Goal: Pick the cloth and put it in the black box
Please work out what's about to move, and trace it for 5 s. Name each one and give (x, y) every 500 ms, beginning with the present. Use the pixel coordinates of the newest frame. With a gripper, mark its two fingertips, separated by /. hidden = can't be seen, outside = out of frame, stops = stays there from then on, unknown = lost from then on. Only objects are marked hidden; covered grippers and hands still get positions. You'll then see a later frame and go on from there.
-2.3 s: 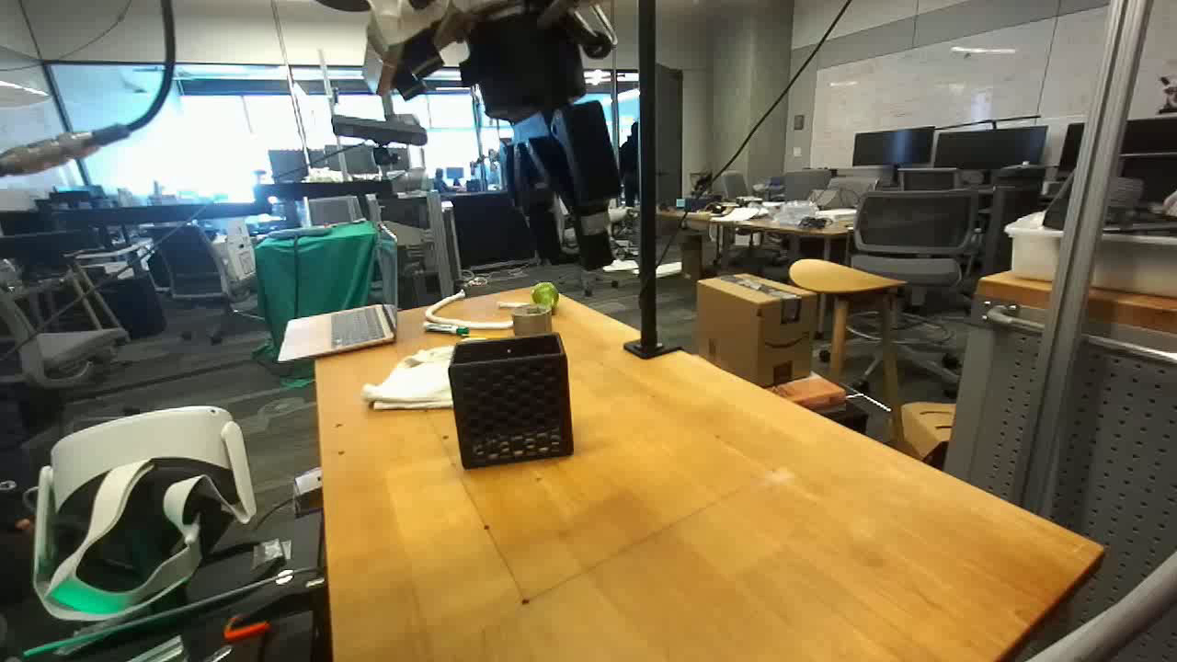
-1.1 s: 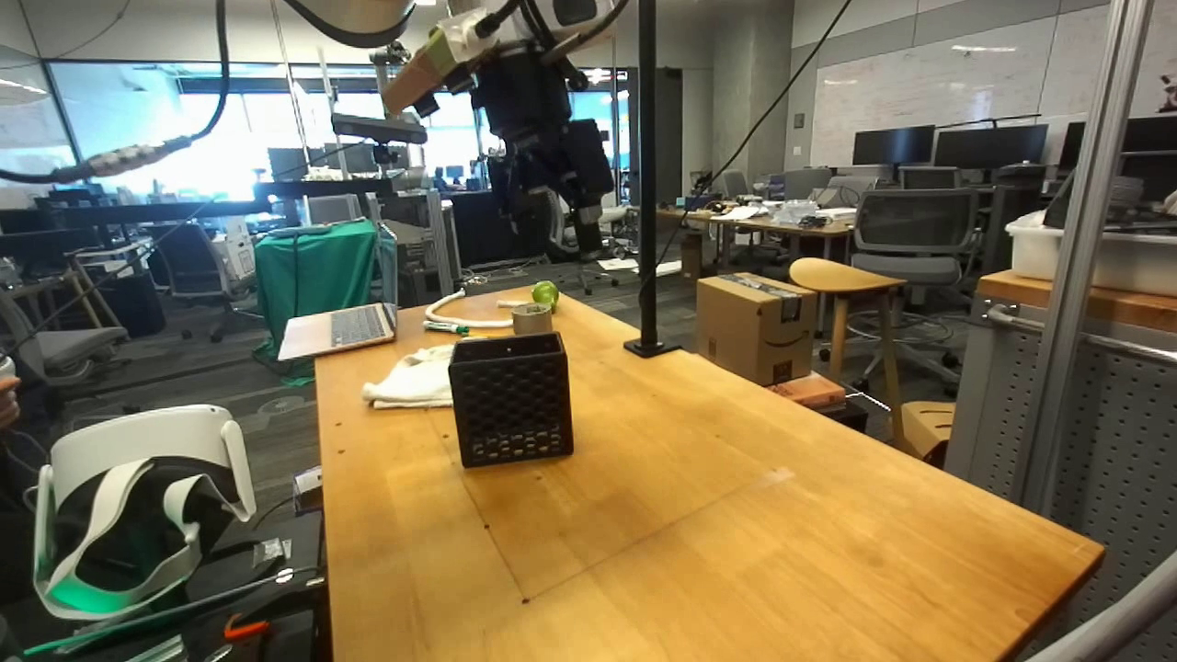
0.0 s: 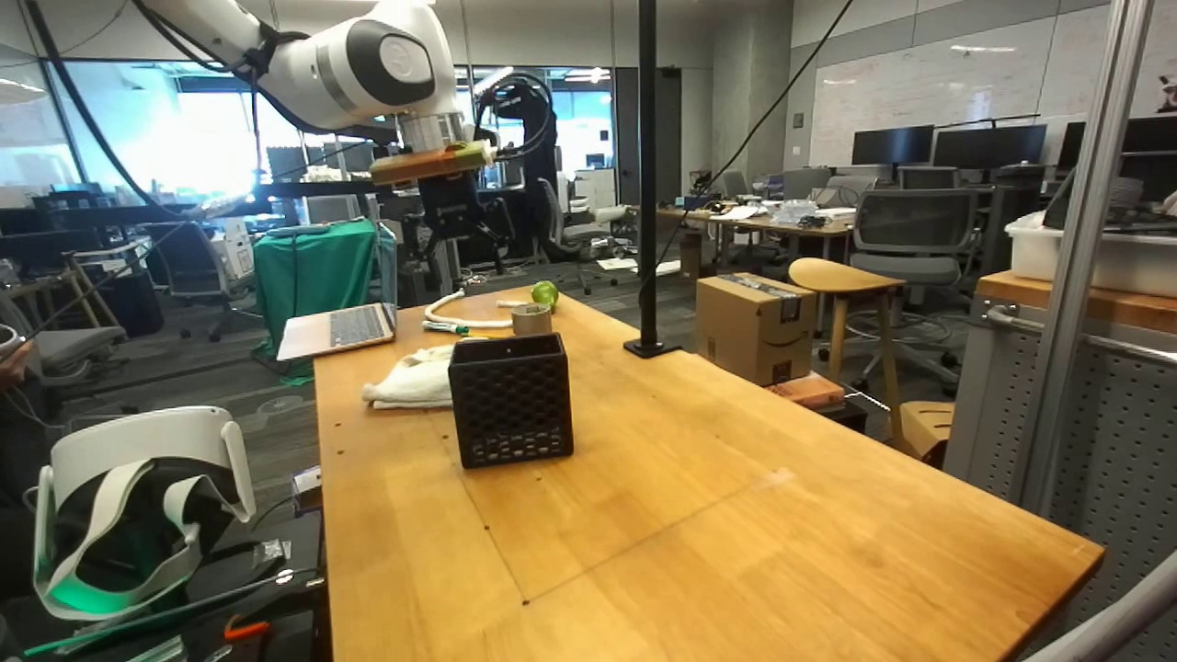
white cloth: (425, 379) (425, 379) (425, 379) (425, 380) (430, 383) (450, 375) (481, 340) (498, 289) (513, 243) (539, 272) (510, 301)
gripper: (501, 274)/(444, 285) (481, 298)/(427, 312) (503, 320)/(453, 336) (481, 371)/(431, 377) (478, 387)/(441, 390) (482, 388)/(474, 389) (495, 345)/(492, 346) (507, 259)/(503, 260) (541, 226)/(536, 228) (560, 262)/(556, 263) (529, 288)/(525, 289)

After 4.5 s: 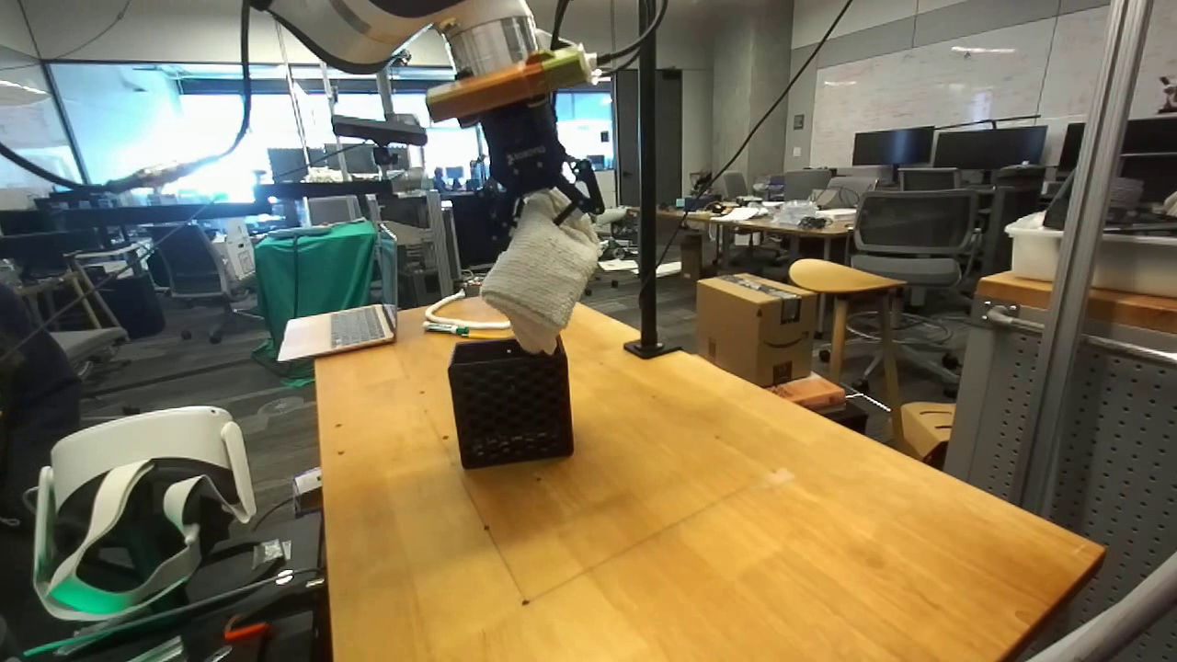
white cloth: (541, 270) (512, 299) (484, 327) (481, 346) (481, 364) (481, 380) (476, 370) stops
gripper: (561, 258)/(556, 259) (532, 288)/(528, 289) (495, 316)/(491, 316) (483, 349)/(479, 349) (482, 380)/(479, 380) (480, 383)/(477, 383) (491, 363)/(457, 365) (504, 302)/(430, 316) (483, 275)/(439, 287) (447, 305)/(446, 306) (451, 321)/(450, 321)

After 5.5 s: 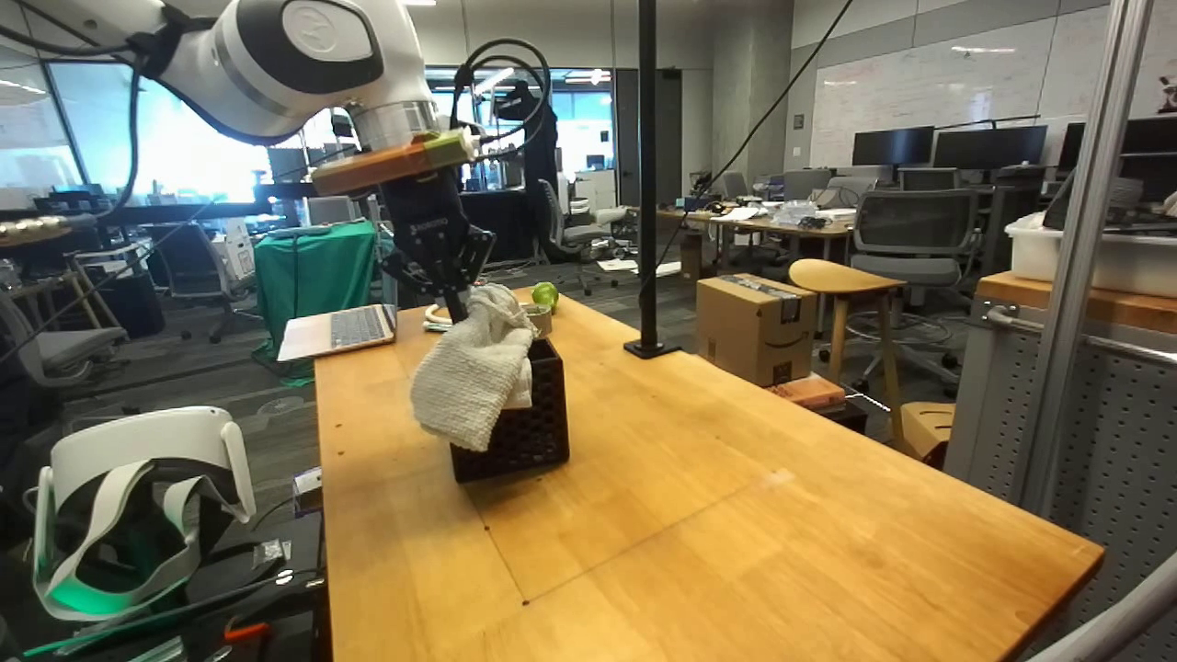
white cloth: (474, 364) (480, 364) (490, 364) (496, 365) (502, 368) (506, 370) (503, 364) (491, 339) (495, 344) (508, 363) (511, 348)
black mesh box: (506, 410) (506, 410) (506, 410) (506, 410) (508, 410) (510, 408) (508, 398) (497, 369) (500, 375) (512, 395) (516, 373)
gripper: (465, 324)/(464, 324) (483, 330)/(483, 330) (500, 341)/(500, 341) (510, 362)/(509, 362) (514, 374)/(512, 374) (521, 392)/(520, 392) (518, 385)/(517, 385) (502, 349)/(501, 349) (508, 359)/(507, 359) (520, 386)/(519, 386) (522, 343)/(521, 343)

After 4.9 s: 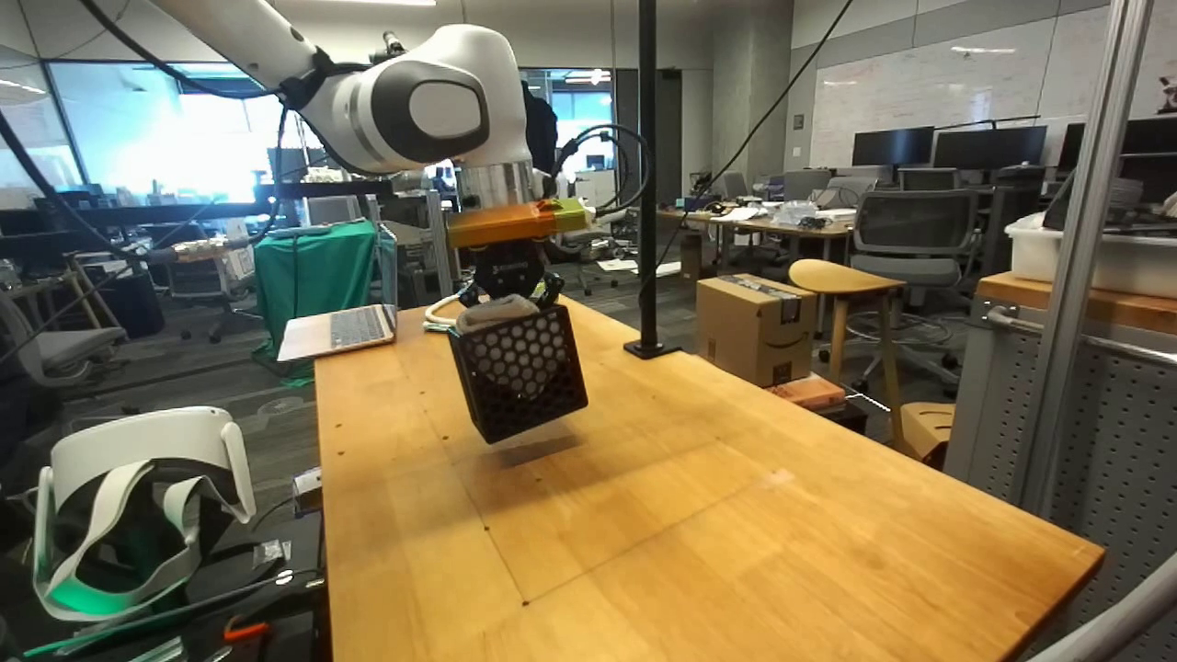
white cloth: (513, 344) (506, 358) (507, 373) (511, 366) (511, 364) (511, 364) (511, 364) (512, 364) (513, 364) (513, 367) (515, 379)
black mesh box: (519, 370) (510, 383) (511, 399) stops
gripper: (524, 355)/(523, 355) (517, 363)/(516, 363) (518, 388)/(517, 388) (510, 306)/(509, 307) (506, 303)/(504, 303) (493, 331)/(491, 332) (495, 350)/(494, 350) (511, 351)/(510, 351) (509, 324)/(508, 325) (509, 332)/(507, 332) (504, 364)/(503, 364)

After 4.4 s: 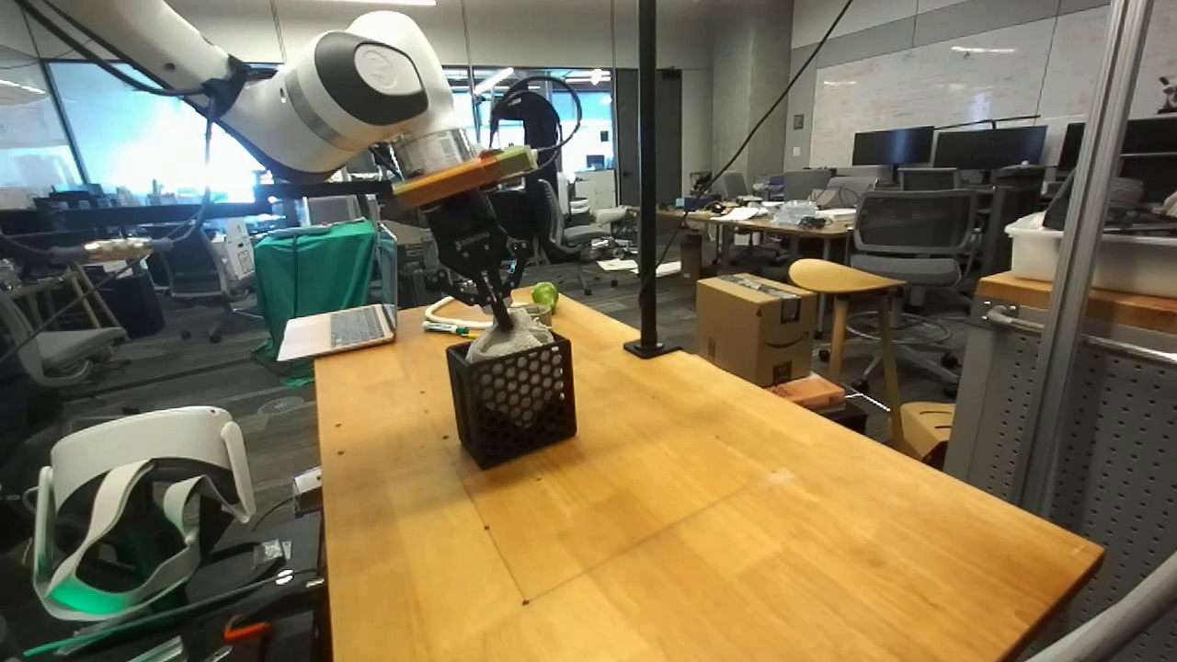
white cloth: (513, 364) (514, 377) (516, 389) (517, 400) (517, 393) stops
gripper: (509, 329)/(508, 329) (505, 357)/(503, 357) (503, 400)/(502, 400) (509, 404)/(509, 404) (509, 347)/(508, 348) (494, 313)/(493, 313) (480, 313)/(479, 313) (477, 328)/(476, 329) (481, 340)/(480, 340) (486, 342)/(485, 342) (492, 343)/(491, 343)

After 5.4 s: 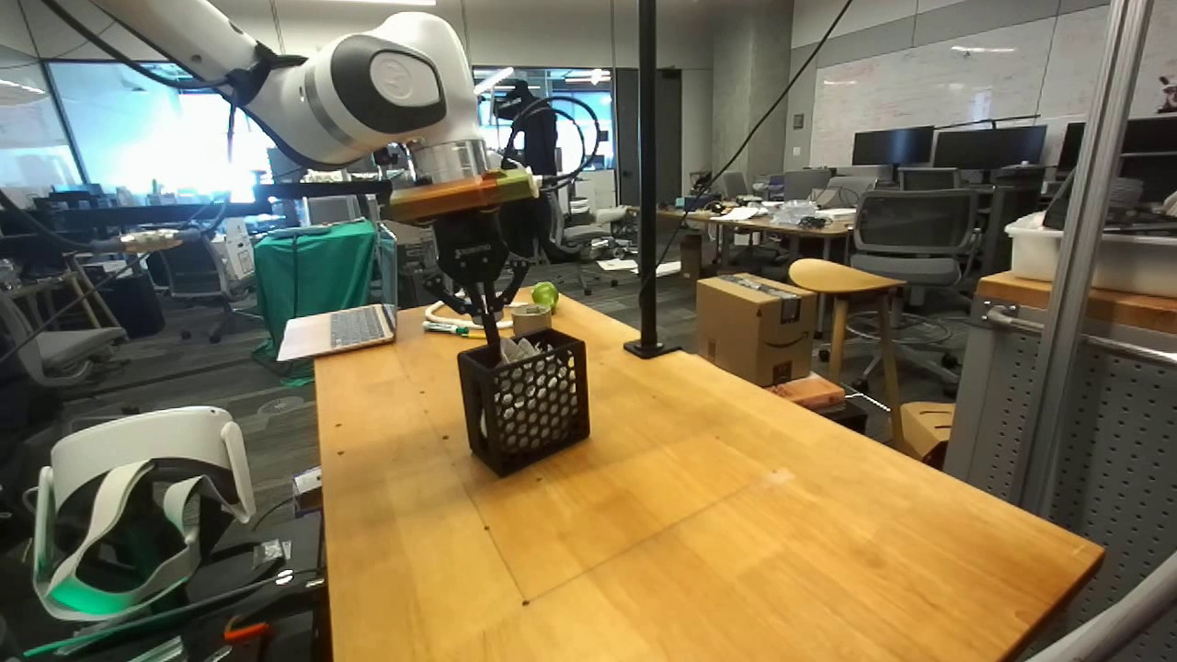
gripper: (496, 342)/(495, 343) (501, 345)/(500, 346) (506, 345)/(505, 346) (518, 349)/(517, 349) (526, 354)/(525, 354) (525, 366)/(524, 366) (522, 380)/(521, 381) (524, 383)/(523, 383) (523, 382)/(522, 382) (519, 393)/(518, 393) (518, 408)/(517, 408)

